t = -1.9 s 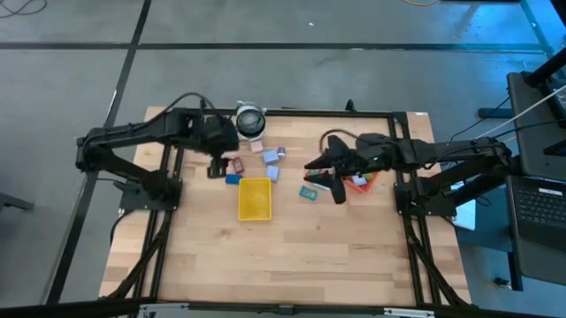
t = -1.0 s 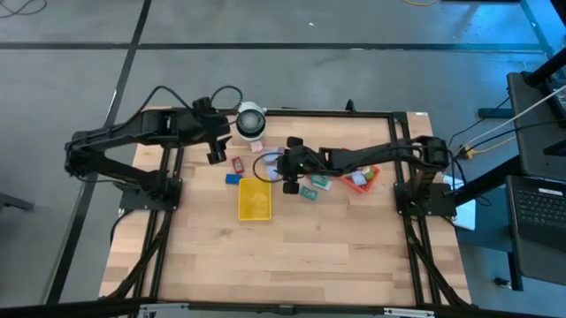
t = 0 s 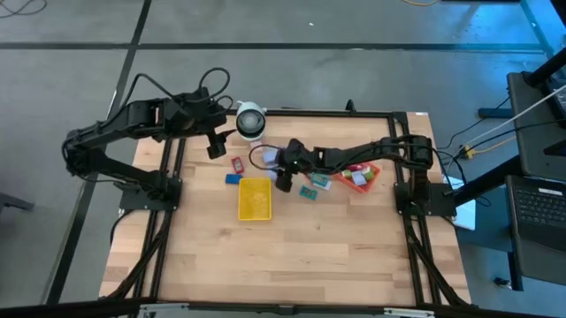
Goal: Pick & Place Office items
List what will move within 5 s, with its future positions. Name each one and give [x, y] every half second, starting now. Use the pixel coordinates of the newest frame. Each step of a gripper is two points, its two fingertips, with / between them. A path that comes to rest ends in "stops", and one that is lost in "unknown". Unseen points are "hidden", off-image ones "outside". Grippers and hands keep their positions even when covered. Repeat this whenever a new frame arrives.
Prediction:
robot's left gripper: [231, 113]/[236, 129] [232, 115]/[237, 132] [231, 122]/[235, 139] [230, 122]/[233, 140] [230, 124]/[233, 141] [231, 124]/[234, 142] [231, 125]/[234, 142] [231, 126]/[234, 143] [232, 129]/[234, 146] stops
robot's right gripper: [272, 169]/[276, 160] [268, 178]/[274, 170] [272, 182]/[274, 168] [272, 185]/[274, 170] [273, 181]/[274, 165] [272, 181]/[274, 164] [271, 178]/[274, 162] [267, 176]/[271, 160] [270, 178]/[275, 163] [270, 181]/[276, 169] [268, 181]/[275, 171]

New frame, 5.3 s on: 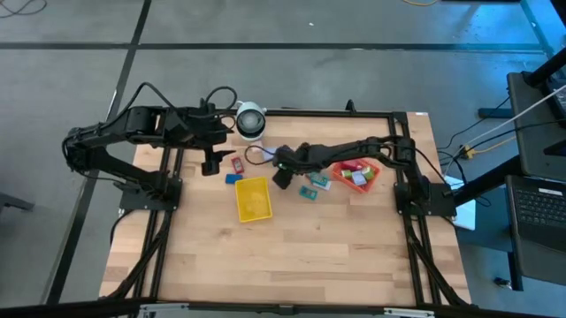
robot's left gripper: [234, 134]/[235, 151] [235, 139]/[235, 157] [235, 144]/[235, 162] [241, 143]/[241, 161] [246, 140]/[246, 158] [249, 144]/[249, 163] [242, 139]/[243, 156] [211, 154]/[212, 168] [232, 148]/[235, 159] [247, 158]/[247, 171] [262, 145]/[265, 155]
robot's right gripper: [283, 170]/[292, 161] [301, 159]/[311, 149] [338, 158]/[351, 151] [350, 170]/[365, 168] [356, 175]/[372, 174] [353, 167]/[371, 166] [324, 163]/[339, 156] [313, 185]/[324, 174] [314, 197]/[324, 185] stops

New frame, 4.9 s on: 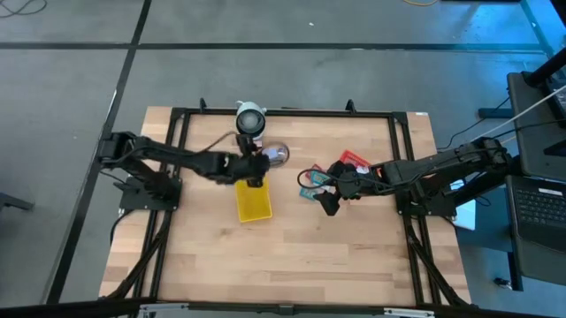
robot's left gripper: [261, 146]/[264, 156] [247, 148]/[249, 157] [243, 154]/[243, 162] [243, 152]/[243, 162] [223, 129]/[226, 138] [214, 125]/[218, 134] [213, 125]/[217, 134] [212, 127]/[216, 136] stops
robot's right gripper: [313, 197]/[323, 184] [313, 190]/[324, 178] [312, 188]/[323, 176] [305, 182]/[315, 167] [283, 160]/[292, 156] [279, 145]/[288, 142] [267, 142]/[277, 139] [260, 151]/[271, 147] stops

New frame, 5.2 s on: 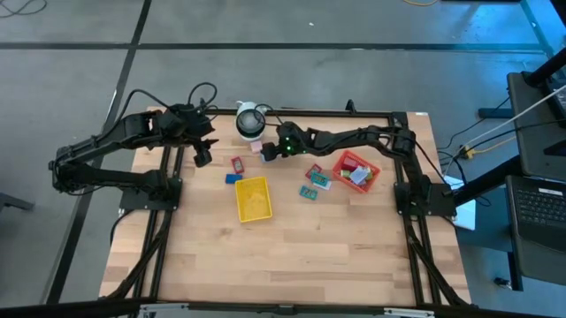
large lavender block: [268, 156] hidden hidden hidden [289, 176] [289, 176] [289, 176] hidden [289, 176] stops
yellow basket: [254, 200] [254, 200] [257, 196] [263, 190] [263, 190] [263, 191] [262, 196] [261, 202] stops
robot's left gripper: [214, 131]/[218, 140] [212, 135]/[215, 144] [212, 137]/[215, 146] [212, 142]/[214, 149] [206, 142]/[208, 148] [206, 143]/[208, 148] [206, 143]/[208, 148] [201, 147]/[203, 153] [200, 182]/[200, 186] [215, 204]/[214, 207] [233, 209]/[231, 212]
robot's right gripper: [261, 153]/[274, 150] [257, 169]/[269, 165] [272, 180]/[287, 175] [274, 168]/[290, 163] [264, 168]/[279, 164] [257, 167]/[269, 163] [254, 175]/[267, 171] [248, 178]/[259, 173] [251, 153]/[266, 146] [258, 150]/[273, 142] [275, 144]/[291, 135]

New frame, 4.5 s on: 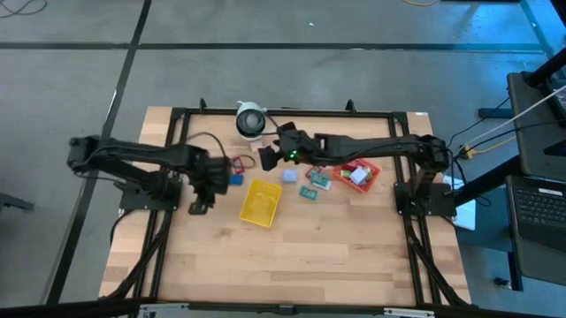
robot's left gripper: [215, 204]/[214, 207] [233, 209]/[231, 212] [247, 217]/[246, 221] [228, 212]/[226, 215] [238, 169]/[237, 174] [227, 144]/[227, 149] [222, 139]/[223, 144] [223, 139]/[224, 144] [223, 139]/[224, 144] [224, 146]/[224, 150] [216, 151]/[216, 156]
robot's right gripper: [258, 150]/[273, 142] [275, 144]/[291, 135] [283, 151]/[299, 141] [301, 153]/[318, 143] [290, 179]/[300, 170] [279, 142]/[281, 128] [304, 125]/[312, 103] [292, 172]/[297, 154] [281, 187]/[286, 171] [257, 177]/[262, 162] [255, 174]/[261, 160]

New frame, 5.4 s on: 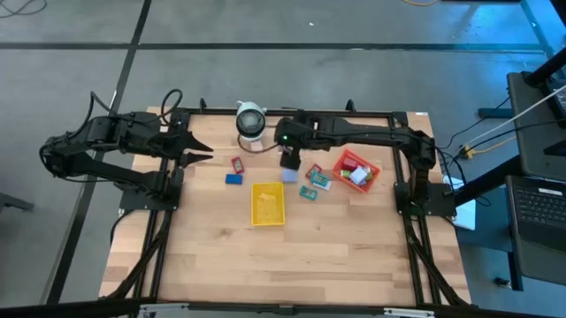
robot's right gripper: [283, 152]/[289, 133] [294, 177]/[299, 160] [296, 183]/[298, 164] [288, 178]/[294, 161] [286, 175]/[294, 160] [292, 181]/[293, 168] [293, 189]/[292, 177] [289, 184]/[289, 172] [289, 180]/[288, 168] stops

